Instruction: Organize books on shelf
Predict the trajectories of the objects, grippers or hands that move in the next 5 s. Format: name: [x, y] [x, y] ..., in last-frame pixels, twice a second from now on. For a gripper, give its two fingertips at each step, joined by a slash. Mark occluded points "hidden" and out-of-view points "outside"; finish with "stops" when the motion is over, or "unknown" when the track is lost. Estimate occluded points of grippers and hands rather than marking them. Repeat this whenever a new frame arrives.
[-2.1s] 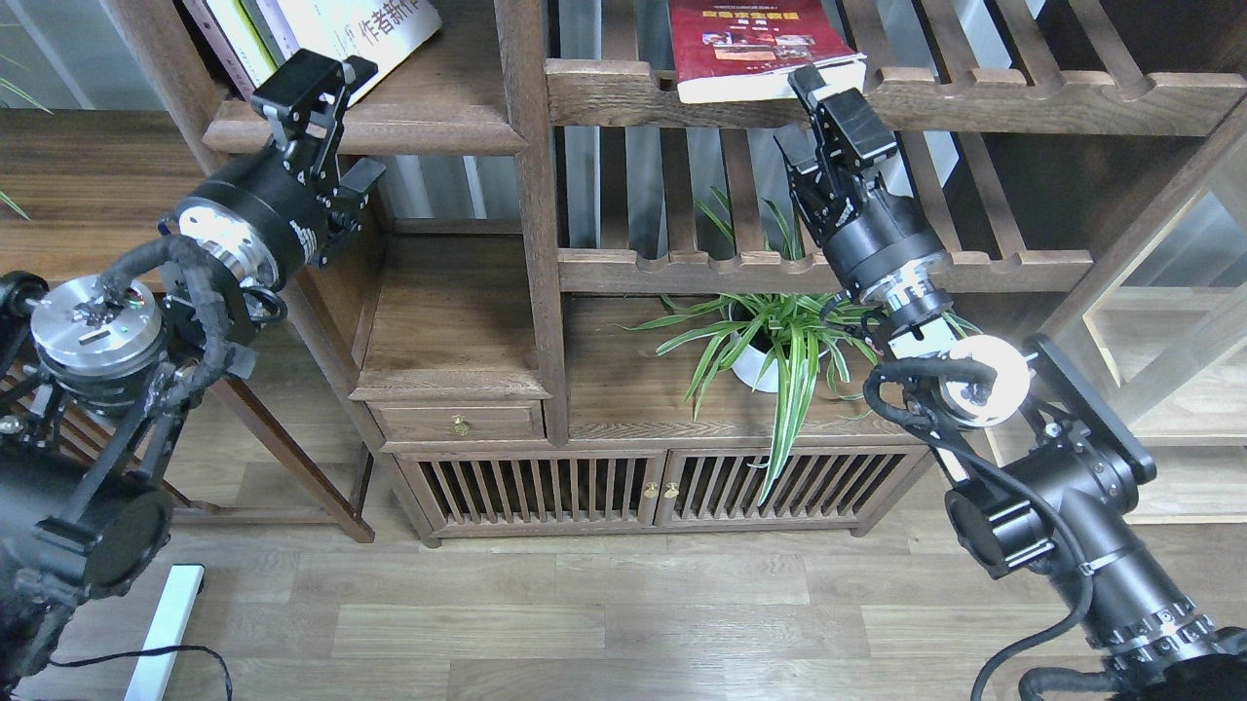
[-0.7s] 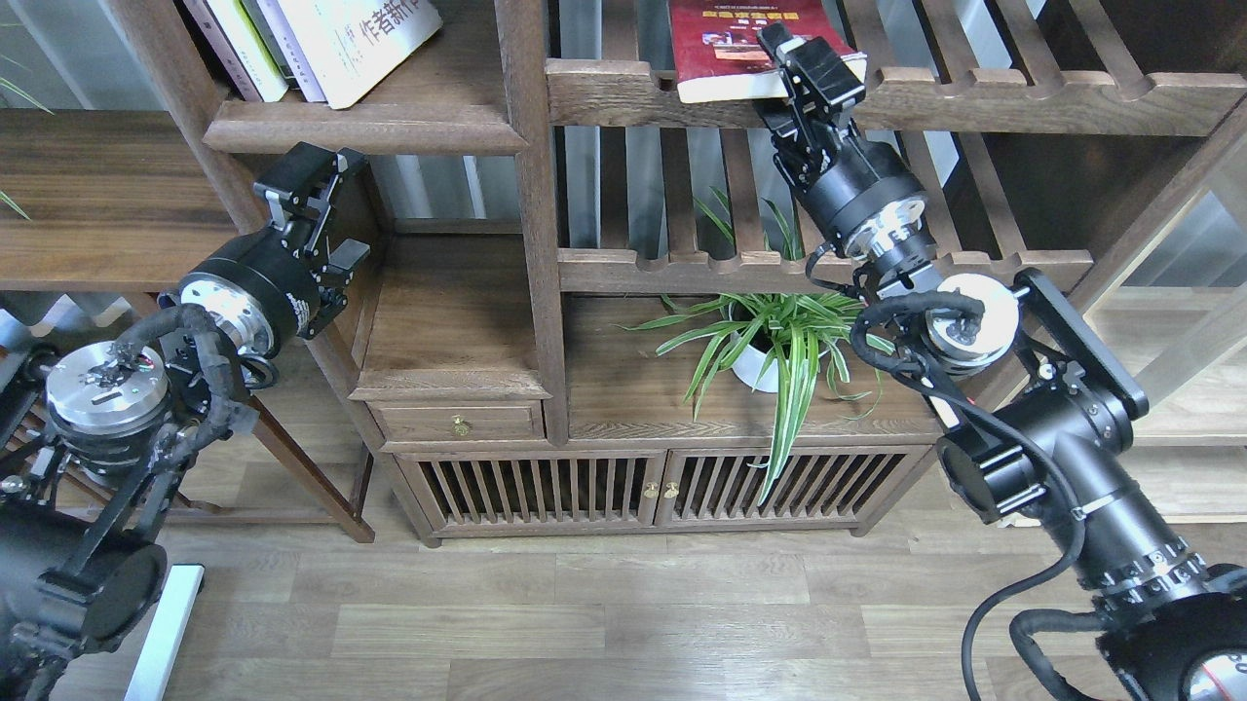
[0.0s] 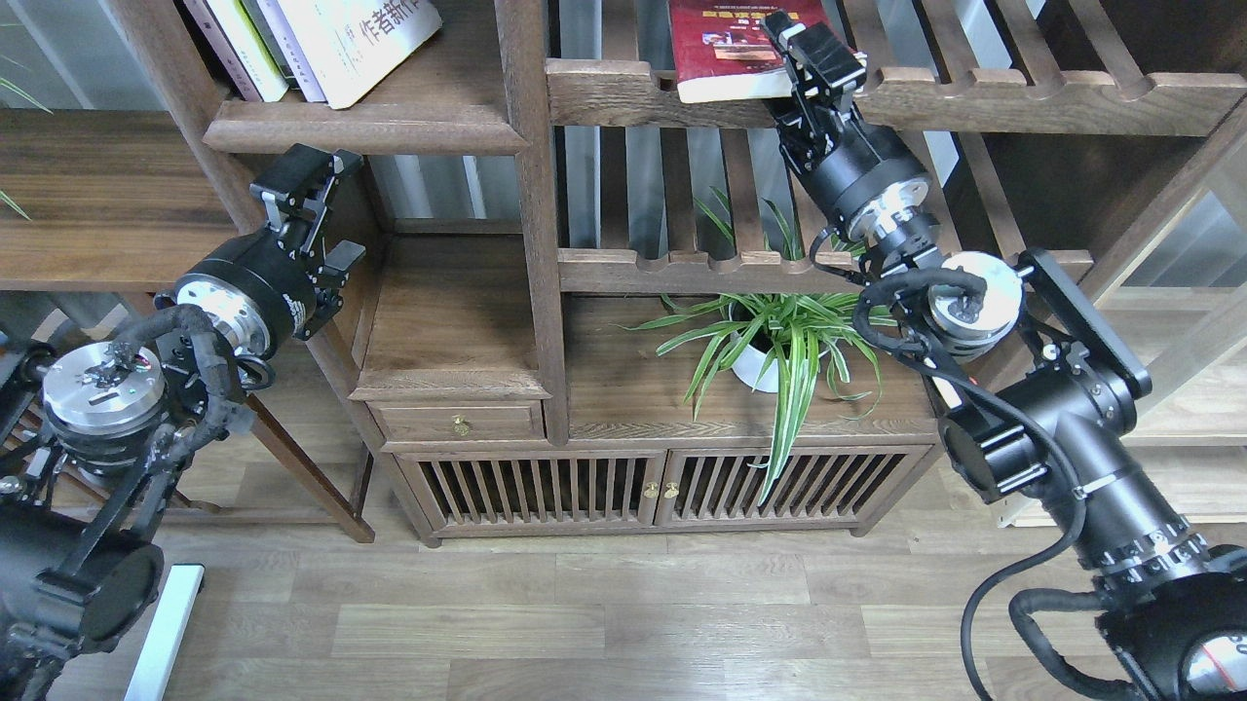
red book: [760, 39] [760, 39] [754, 37] [754, 39] [756, 35] [785, 37] [857, 43] [898, 55] [891, 72] [853, 86] [816, 84]
robot's left gripper: [326, 188]/[415, 225] [327, 191]/[417, 228] [338, 195]/[426, 233] [338, 196]/[426, 234] [339, 195]/[427, 233] [327, 189]/[416, 226] [330, 180]/[420, 222] [320, 141]/[416, 184] [411, 96]/[506, 158] [518, 110]/[606, 185] [541, 53]/[626, 128]
robot's right gripper: [806, 54]/[734, 91] [805, 60]/[736, 95] [806, 42]/[741, 75] [792, 56]/[751, 76] [778, 37]/[775, 39] [813, 32]/[810, 34] [880, 14]/[875, 16] [925, 44]/[921, 45] [920, 113]/[916, 114] [880, 124]/[876, 125] [843, 125]/[839, 126]

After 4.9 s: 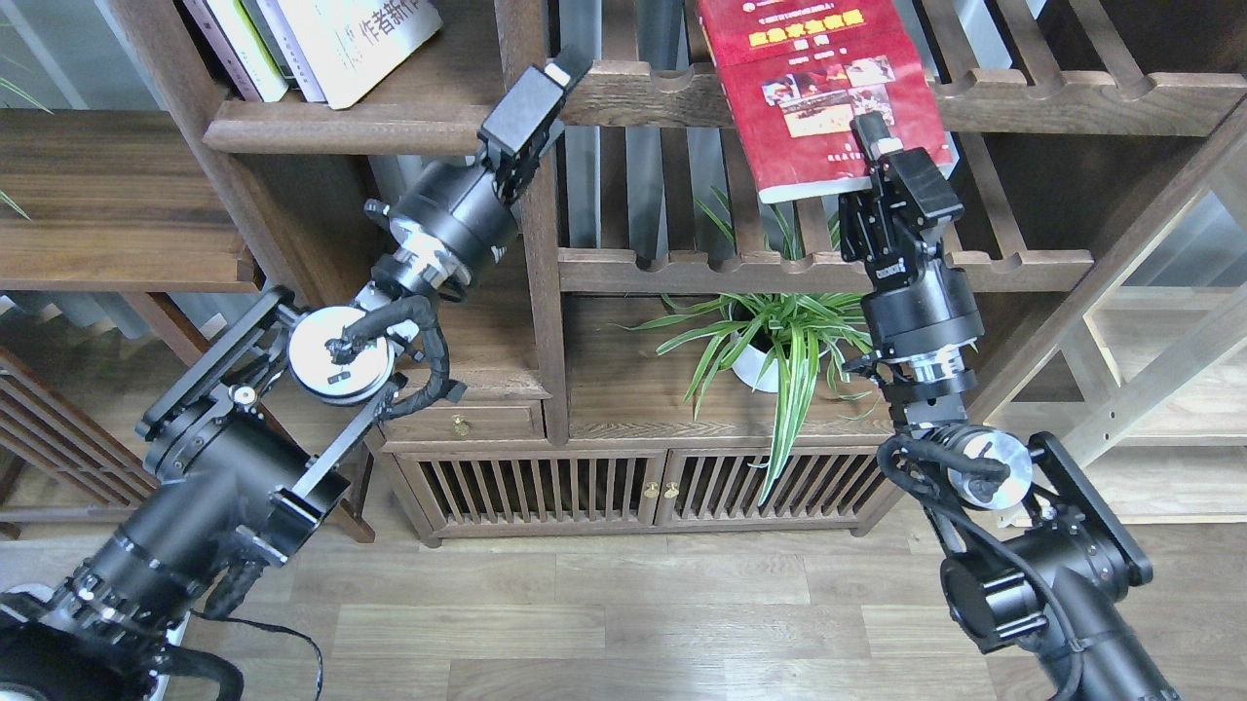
red book: [822, 86] [783, 78] [724, 90] [700, 91] [703, 89] [708, 88] [707, 88] [698, 83] [710, 94] [767, 123] [736, 155]
robot's left gripper: [542, 62]/[628, 137] [574, 68]/[649, 147] [593, 31]/[670, 112] [599, 38]/[670, 118] [632, 36]/[701, 116] [686, 43]/[716, 77] [706, 48]/[709, 51] [688, 37]/[690, 40] [694, 58]/[696, 61] [775, 96]/[777, 99] [733, 149]/[736, 157]
robot's right gripper: [850, 125]/[846, 127] [811, 110]/[807, 111] [729, 126]/[725, 128] [729, 118]/[726, 119] [732, 116]/[728, 118] [732, 115]/[727, 117] [734, 114]/[725, 118] [772, 106]/[708, 129] [880, 83]/[804, 105] [924, 95]/[848, 114] [961, 95]/[884, 112]

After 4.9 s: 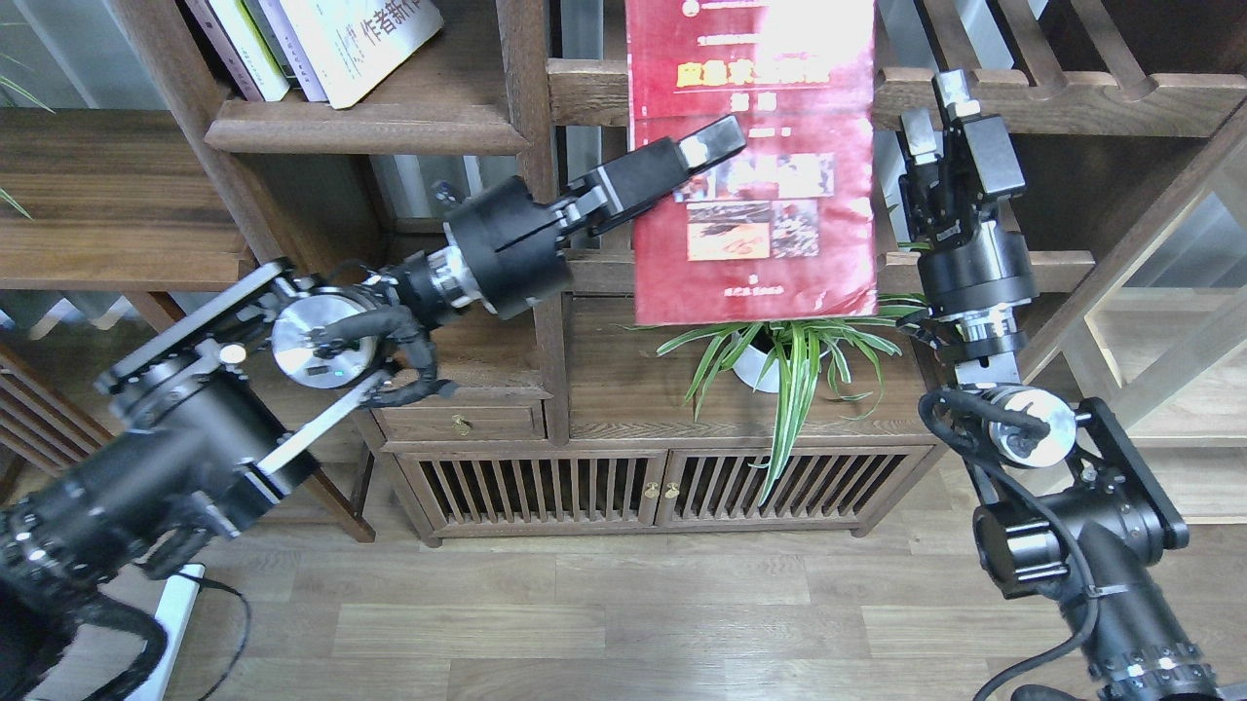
red book: [752, 154] [655, 160] [411, 119] [239, 80] [170, 68] [237, 47] [253, 35] [292, 18] [334, 11] [354, 6] [362, 4]
robot's left gripper: [751, 145]/[754, 152] [629, 148]/[632, 157] [397, 69]/[402, 82] outside outside outside outside outside outside outside outside
robot's right gripper: [955, 92]/[879, 109] [973, 120]/[898, 137] [955, 102]/[879, 122] [916, 118]/[844, 141] [892, 109]/[821, 136] [888, 109]/[817, 137] [888, 110]/[817, 138] [898, 77]/[824, 105] [899, 59]/[824, 88] [886, 34]/[809, 64] outside/[816, 31]

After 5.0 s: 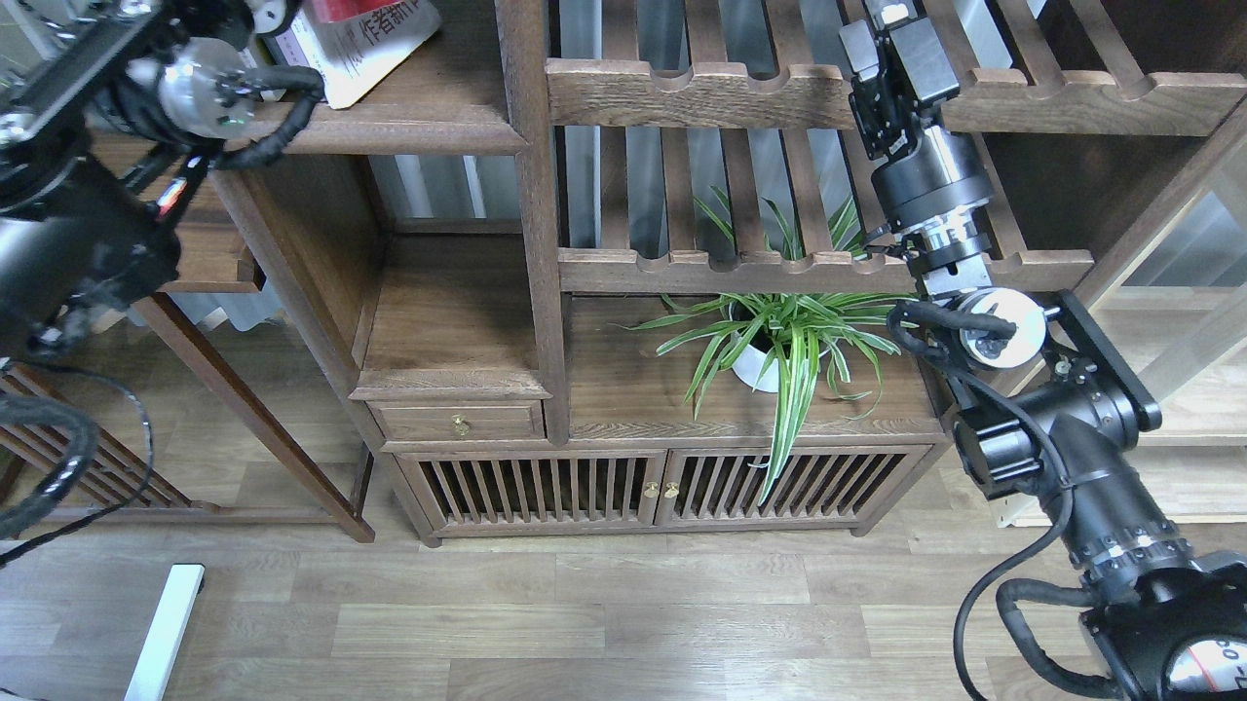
red book: [362, 4] [380, 8] [392, 19] [385, 25] [413, 35] [411, 35] stops
robot's right gripper: outside/[817, 32] [903, 18]/[825, 48] [914, 17]/[835, 47] [915, 19]/[837, 49] [922, 36]/[844, 65] [916, 41]/[838, 70] [904, 43]/[828, 73] [886, 55]/[812, 87] [876, 61]/[802, 94] [883, 70]/[810, 103] [868, 91]/[794, 131]

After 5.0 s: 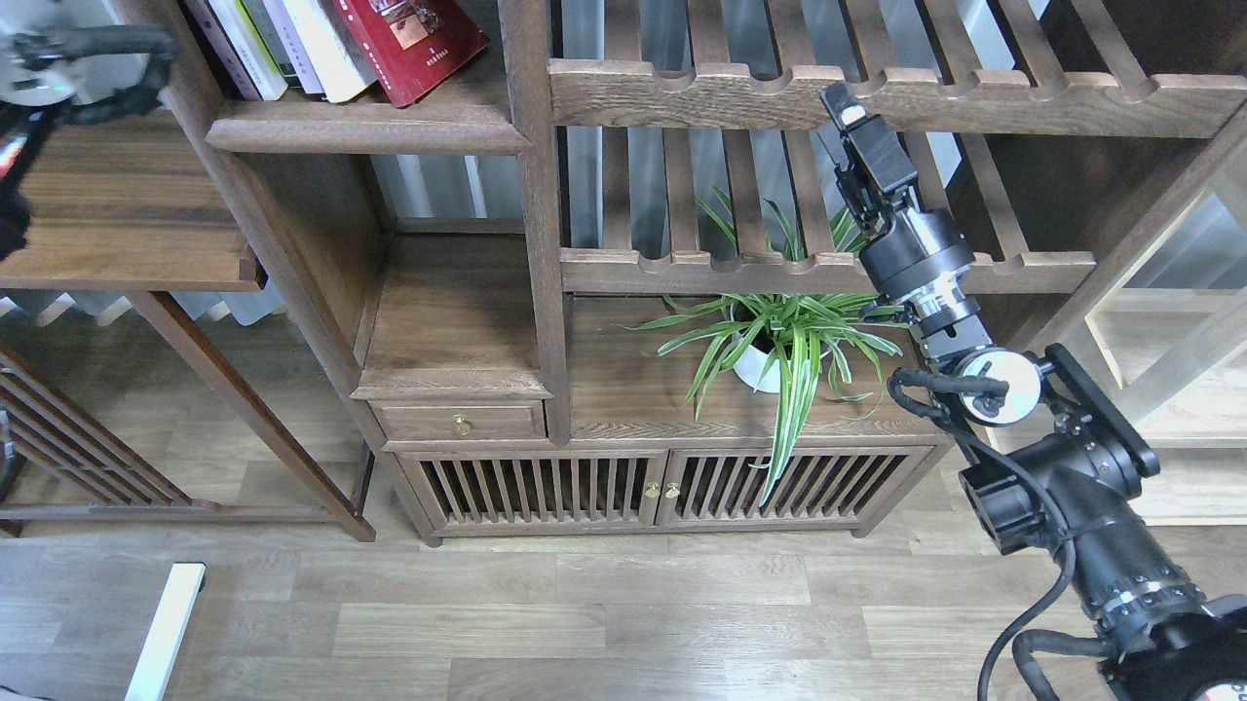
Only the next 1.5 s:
robot's left gripper: outside outside outside [457, 79]/[552, 150]
robot's right gripper: [866, 93]/[791, 134] [863, 94]/[775, 146] [821, 92]/[732, 139] [819, 57]/[724, 95]

